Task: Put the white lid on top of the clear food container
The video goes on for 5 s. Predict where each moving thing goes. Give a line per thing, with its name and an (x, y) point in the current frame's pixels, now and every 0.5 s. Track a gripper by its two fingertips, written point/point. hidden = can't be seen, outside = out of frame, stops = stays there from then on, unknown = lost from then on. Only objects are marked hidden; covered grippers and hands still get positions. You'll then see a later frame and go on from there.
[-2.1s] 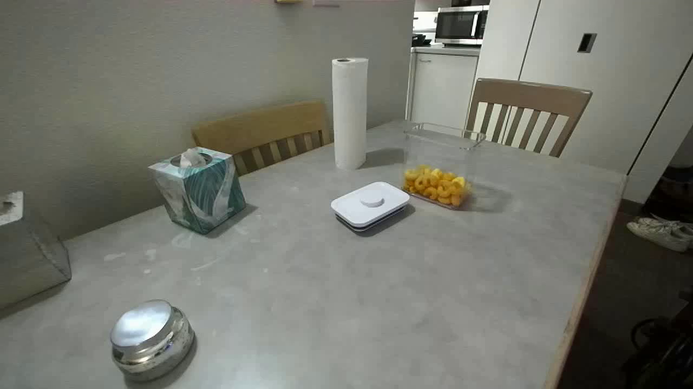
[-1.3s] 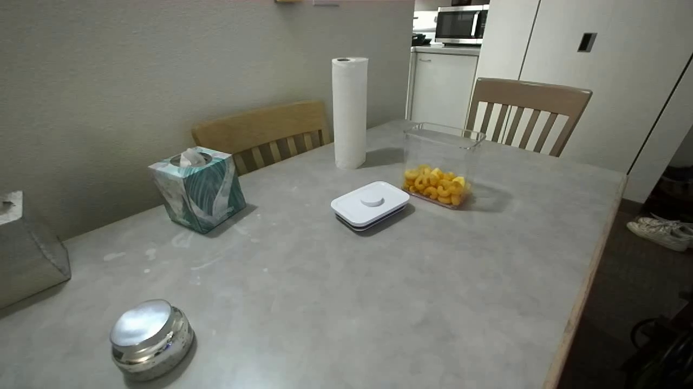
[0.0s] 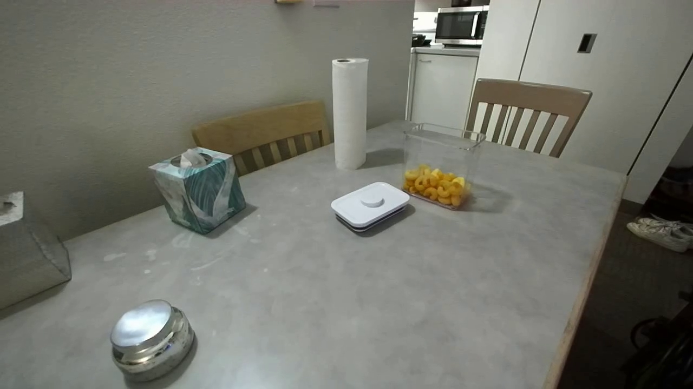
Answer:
gripper: outside (457, 38)/(422, 45) (415, 101)/(385, 110) (409, 101)/(380, 109) (392, 148)/(366, 155) (372, 163)/(347, 169) (379, 180)/(352, 186) (382, 178)/(358, 187) (370, 191)/(346, 202) (391, 184)/(366, 199) (396, 181)/(370, 198)

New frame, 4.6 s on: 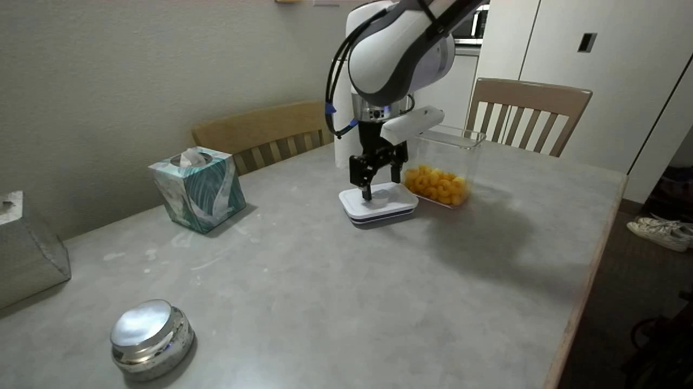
white lid: (379, 203) (380, 203) (380, 203) (379, 203) (370, 200) (360, 198) (355, 190) (358, 194) (374, 196) (376, 179) (377, 158)
gripper: (394, 182)/(369, 198) (395, 181)/(370, 198) (391, 183)/(366, 199) (391, 187)/(367, 202) (385, 193)/(370, 202) (370, 189)/(355, 197) (362, 181)/(353, 186) (366, 185)/(358, 190) (376, 186)/(371, 193) (382, 168)/(382, 177) (380, 148)/(383, 158)

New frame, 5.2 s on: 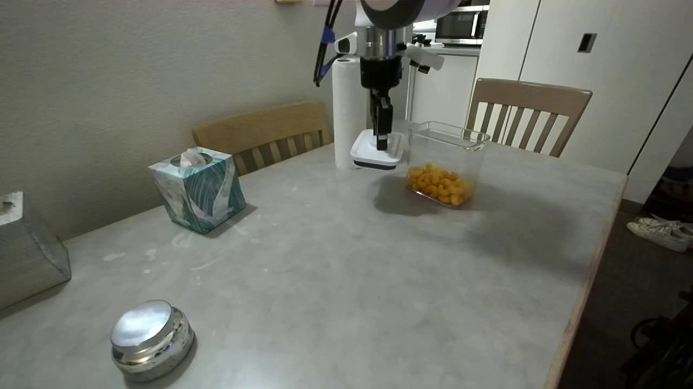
white lid: (377, 150) (387, 128) (400, 112) (416, 119) (418, 123) (428, 119) (437, 116) (434, 120) (442, 126) (455, 127) (448, 124)
clear food container: (445, 164) (445, 164) (445, 164) (445, 164) (445, 164) (446, 164) (446, 164) (446, 165) (450, 168) (462, 173) (462, 173)
gripper: (378, 139)/(382, 148) (385, 115)/(392, 124) (393, 101)/(405, 109) (407, 111)/(425, 115) (407, 115)/(426, 119) (409, 109)/(428, 114) (426, 107)/(446, 111) (421, 112)/(442, 116) (429, 118)/(452, 120) (440, 120)/(465, 121) (434, 115)/(457, 119)

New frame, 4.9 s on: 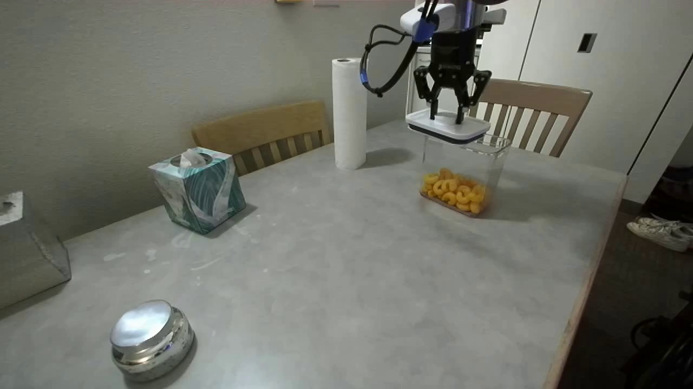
white lid: (448, 126) (447, 118) (461, 123) (476, 129) (475, 130) (465, 129) (453, 128) (453, 128) (453, 128) (455, 128) (459, 131)
gripper: (435, 117)/(458, 121) (434, 108)/(457, 113) (454, 117)/(479, 119) (464, 121)/(489, 123) (462, 122)/(488, 125) (452, 120)/(476, 124) (438, 121)/(462, 124) (440, 120)/(464, 124) (439, 120)/(463, 123) (441, 121)/(465, 123) (445, 123)/(470, 124)

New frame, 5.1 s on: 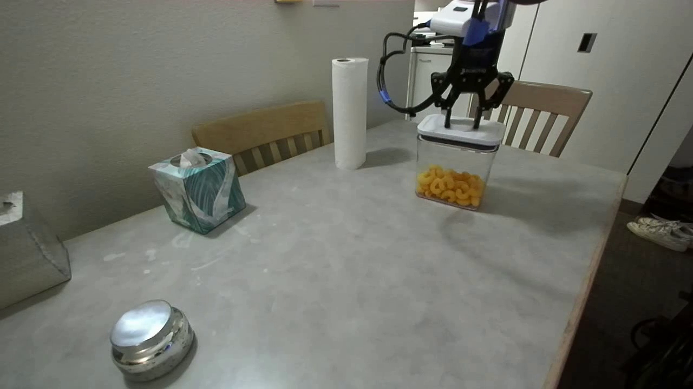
white lid: (460, 132) (470, 138) (469, 139) (469, 139) (469, 139) (469, 140) (467, 142) (466, 143) (466, 143) (466, 143) (471, 145)
clear food container: (456, 166) (463, 173) (463, 173) (463, 173) (463, 173) (463, 173) (461, 175) (460, 176) (460, 176) (461, 176) (465, 180)
gripper: (448, 125)/(473, 125) (456, 132)/(482, 131) (453, 130)/(498, 128) (465, 117)/(508, 112) (468, 115)/(486, 114) (462, 127)/(462, 127) stops

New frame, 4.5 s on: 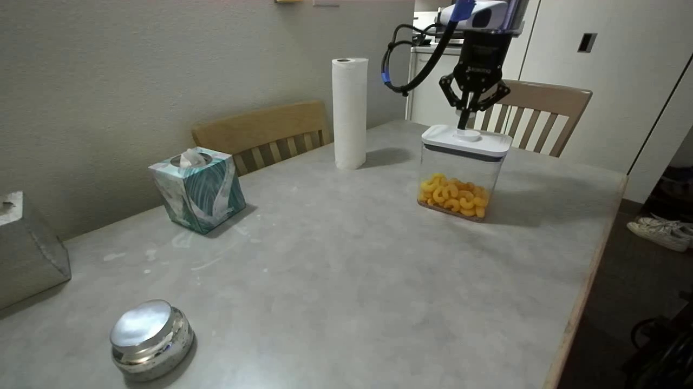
white lid: (466, 143) (471, 145) (476, 148) (479, 150) (461, 147) (459, 144) (467, 138) (474, 135) (476, 132) (478, 135) (481, 137)
clear food container: (460, 176) (465, 179) (469, 183) (472, 185) (454, 180) (454, 176) (462, 170) (468, 167) (471, 164) (473, 167) (475, 170)
gripper: (461, 126)/(461, 127) (460, 128)/(460, 128) (468, 137)/(468, 137) (472, 141)/(472, 142) (453, 138)/(453, 139) (451, 137)/(451, 137) (454, 127)/(468, 131) (445, 120)/(480, 129) (429, 116)/(466, 126) (435, 122)/(476, 126) (449, 102)/(494, 102)

